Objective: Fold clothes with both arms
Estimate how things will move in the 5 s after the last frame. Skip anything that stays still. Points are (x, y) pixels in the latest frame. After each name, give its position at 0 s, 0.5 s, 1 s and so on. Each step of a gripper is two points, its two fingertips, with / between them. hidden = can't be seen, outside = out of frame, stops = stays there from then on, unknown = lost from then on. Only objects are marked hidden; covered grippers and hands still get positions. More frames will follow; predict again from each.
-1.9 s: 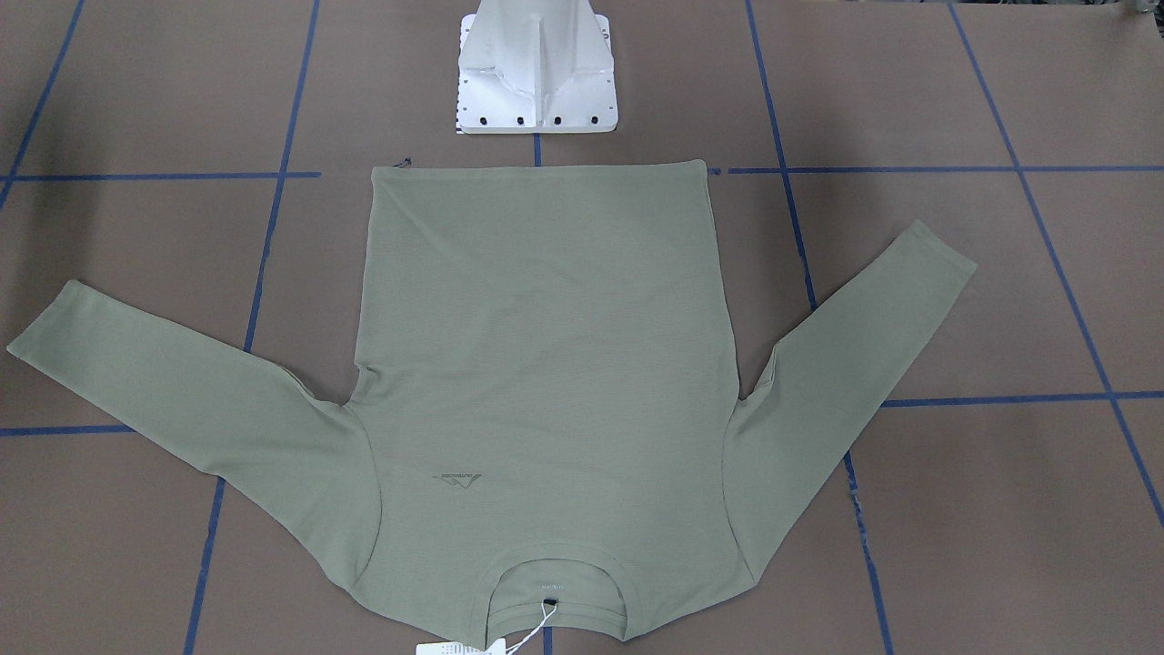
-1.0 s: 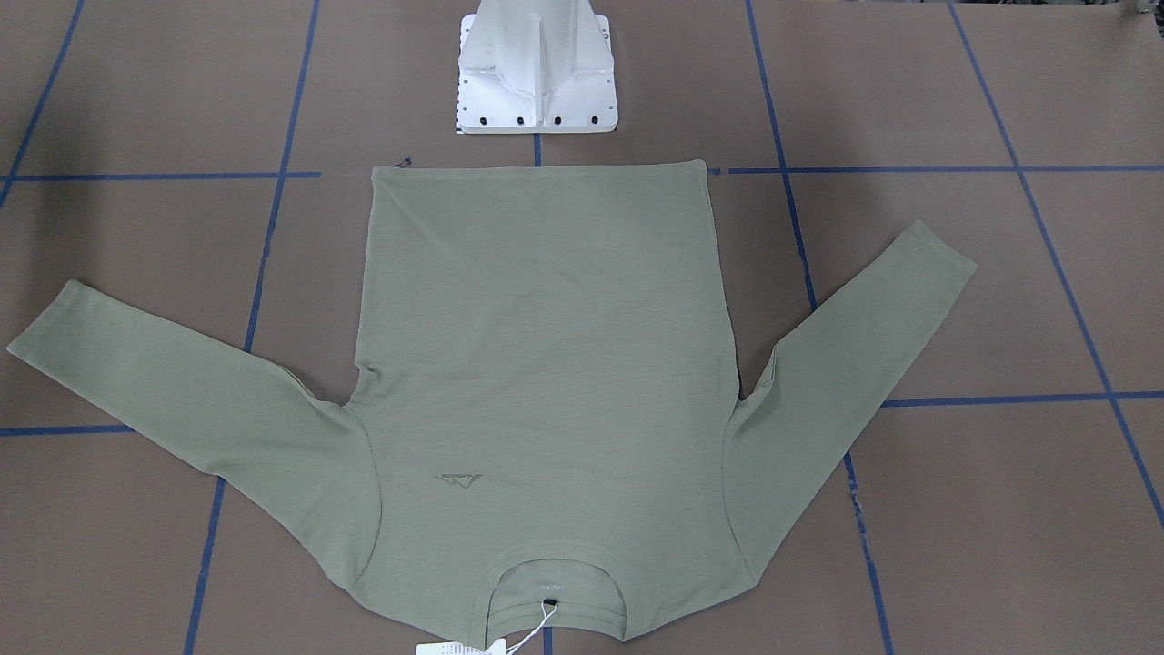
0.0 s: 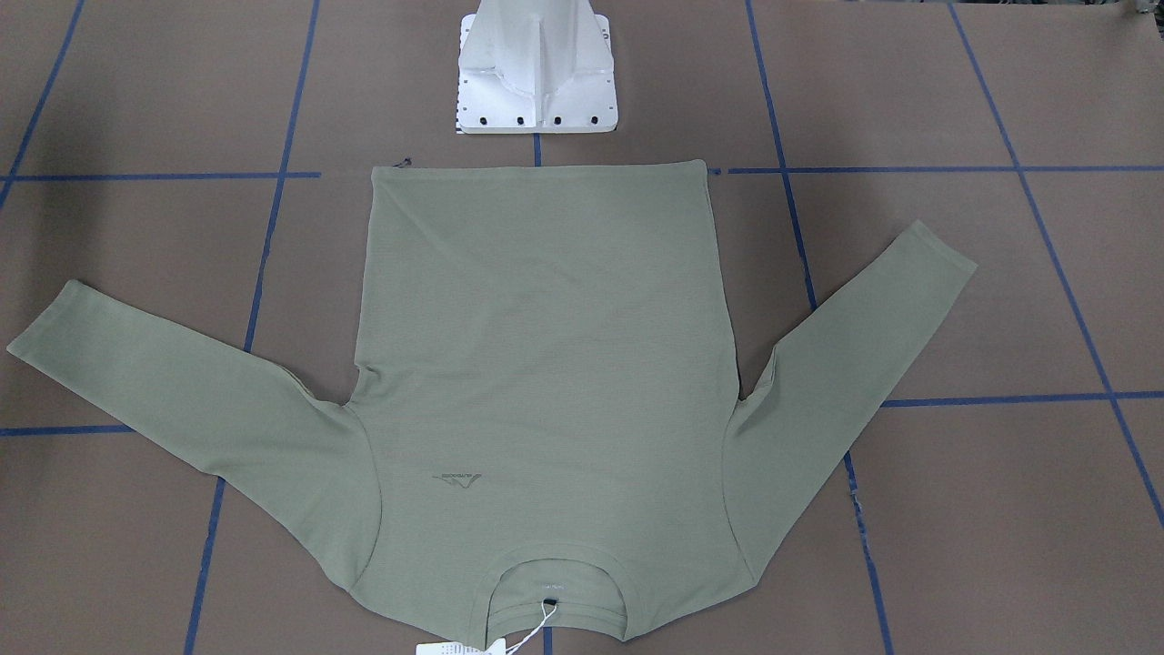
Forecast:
green long-sleeved shirt: (533, 404) (533, 404) (533, 404) (533, 404) (533, 404) (533, 404) (533, 404) (534, 404) (539, 404) (545, 404) (558, 402)
robot's right gripper: outside outside (18, 338)/outside (46, 343)/(1, 342) (41, 348)/outside (43, 349)/(1, 347) (41, 357)/(17, 355) (39, 358)/(37, 358) (51, 326)/(49, 326) (87, 309)/(85, 308) (266, 339)/(263, 338)

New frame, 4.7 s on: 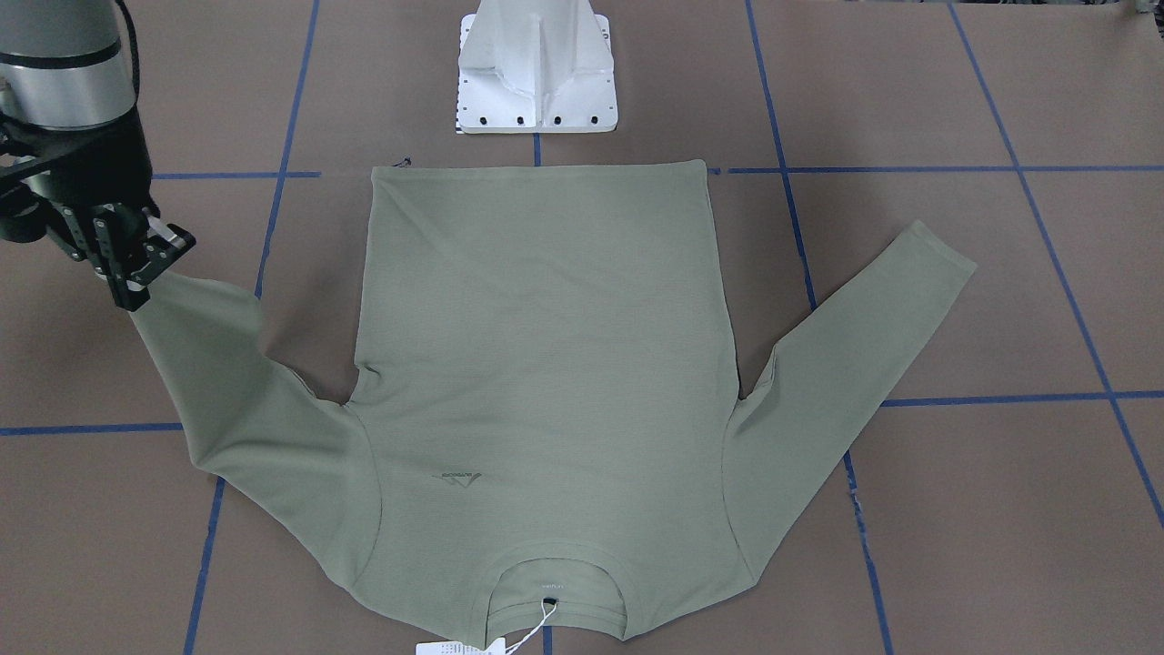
green long-sleeved shirt: (547, 404) (563, 401) (579, 399) stops
robot's left gripper: outside outside outside outside outside outside outside (1078, 280)/(1003, 251) (988, 259)/(926, 235) (949, 246)/(891, 227) (948, 234)/(898, 216)
robot's right gripper: (124, 309)/(122, 308) (379, 373)/(376, 372) (592, 440)/(590, 438) (690, 415)/(688, 414) (731, 403)/(695, 391) (713, 430)/(618, 400) (378, 471)/(263, 465) outside outside outside outside

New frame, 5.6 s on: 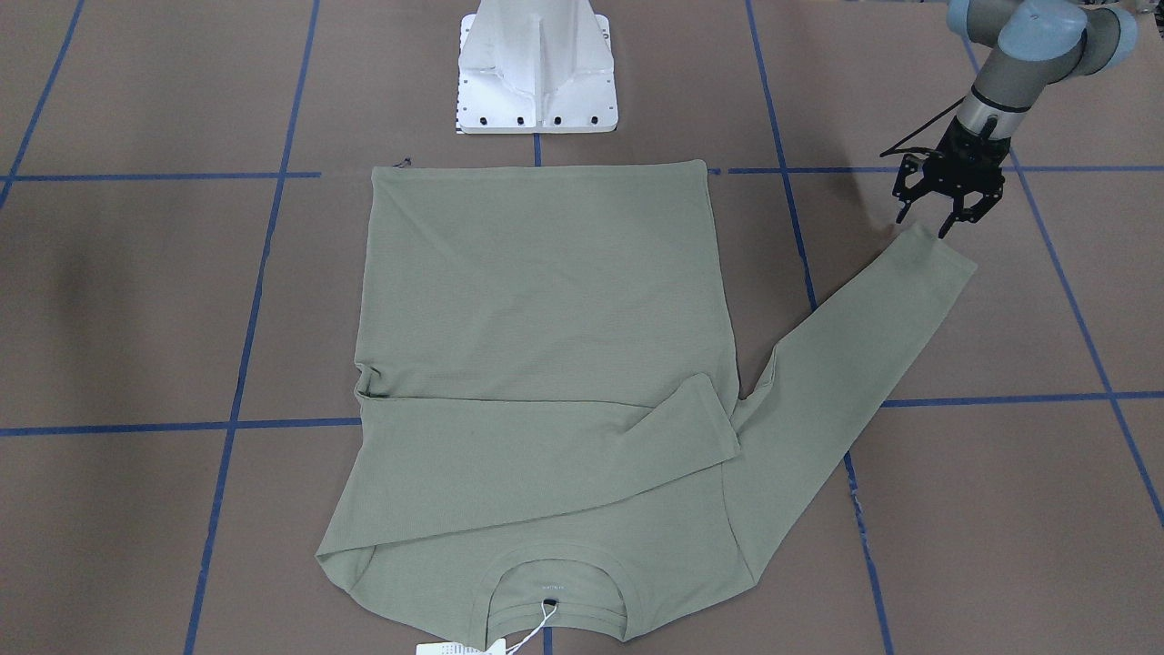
green long-sleeved shirt: (586, 397) (585, 398) (584, 400) (577, 402) (564, 406) (555, 406) stops
robot's left gripper: (940, 238)/(897, 222) (925, 236)/(908, 230) (913, 236)/(912, 235) (922, 290)/(921, 290) (834, 372)/(833, 372) (636, 447)/(634, 447) (472, 391)/(471, 390) (425, 342)/(424, 341) (417, 331)/(407, 324) (476, 361)/(421, 323) (664, 376)/(595, 340)
robot's right gripper: outside outside outside outside outside outside outside outside outside outside (62, 351)/outside

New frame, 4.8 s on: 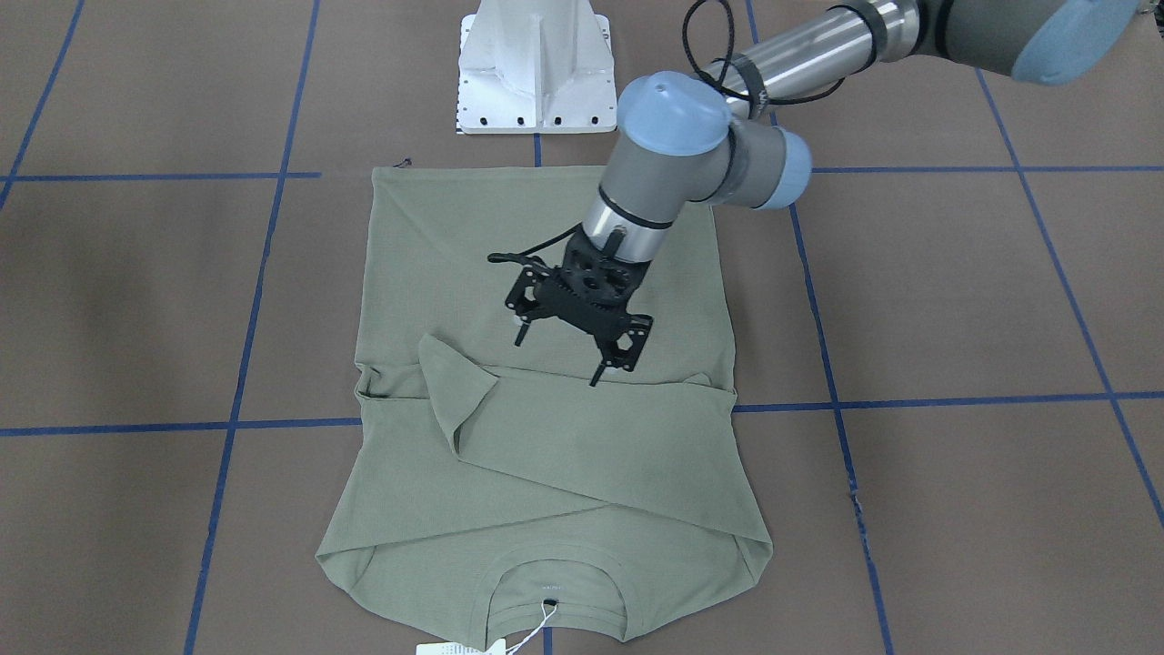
robot's left gripper: (581, 379)/(514, 342) (799, 363)/(725, 326) (911, 345)/(834, 307) (924, 333)/(851, 292) stops
robot's right gripper: outside (250, 373)/(161, 383) (440, 392)/(363, 389) (509, 399)/(448, 395) (507, 387)/(457, 384) (502, 384)/(462, 383) (500, 384)/(467, 383) (485, 384)/(484, 384) (408, 407)/(406, 407) (334, 427)/(330, 427) (392, 425)/(338, 429)

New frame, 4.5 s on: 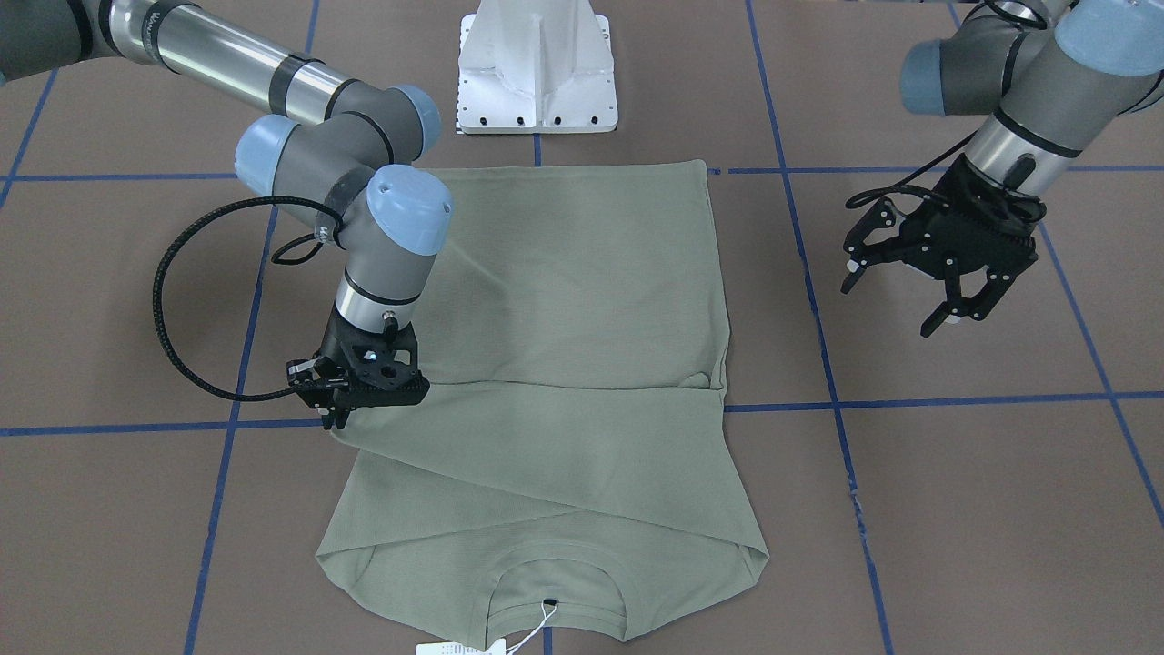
robot's left gripper: (919, 331)/(847, 291) (919, 330)/(846, 291) (896, 296)/(824, 267) (817, 207)/(759, 186) (747, 170)/(708, 163) (724, 168)/(694, 167) (711, 173)/(681, 173) (710, 175)/(680, 174) (708, 173)/(679, 172) (701, 173)/(678, 173) (686, 173)/(684, 173)
robot's right gripper: (335, 428)/(329, 428) (399, 421)/(339, 426) (410, 306)/(336, 304) (389, 215)/(337, 215) (395, 183)/(356, 181) (397, 181)/(358, 179) (397, 181)/(359, 179) (399, 180)/(360, 178) (399, 179)/(360, 178) (400, 179)/(360, 177) (407, 178)/(370, 176)

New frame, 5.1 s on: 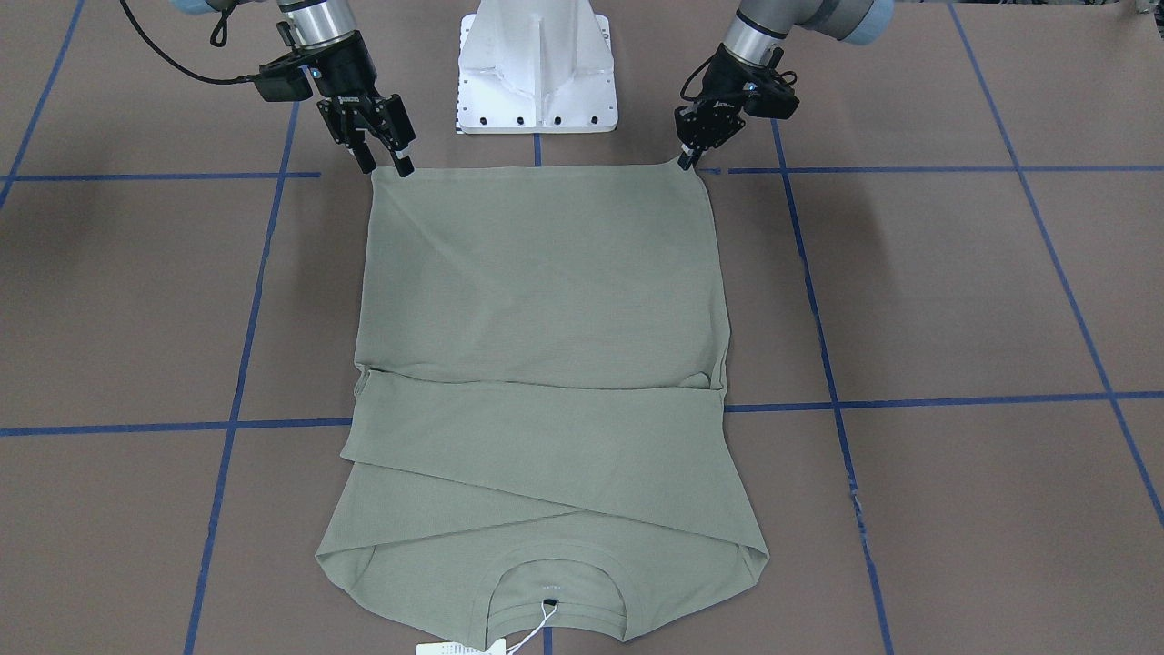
green long-sleeved shirt: (544, 404) (543, 402) (542, 400) (542, 400) (542, 400) (542, 400) (542, 400) (539, 390) (536, 326) (535, 284) (535, 298)
robot's left gripper: (685, 171)/(683, 171) (672, 152)/(670, 152) (666, 144)/(664, 144) (666, 143)/(664, 143) (666, 142)/(664, 142) (666, 142)/(664, 141) (666, 142)/(664, 141) (664, 136)/(662, 136) (662, 49)/(660, 48) (677, 16)/(674, 15) (710, 166)/(707, 165)
robot's right gripper: (409, 179)/(374, 175) (424, 171)/(392, 163) (410, 173)/(376, 165) (403, 182)/(369, 175) (403, 185)/(370, 177) (400, 187)/(370, 180) (395, 189)/(379, 185) (385, 180)/(384, 180) (355, 75)/(354, 75) (350, 47)/(349, 47) (369, 177)/(367, 177)

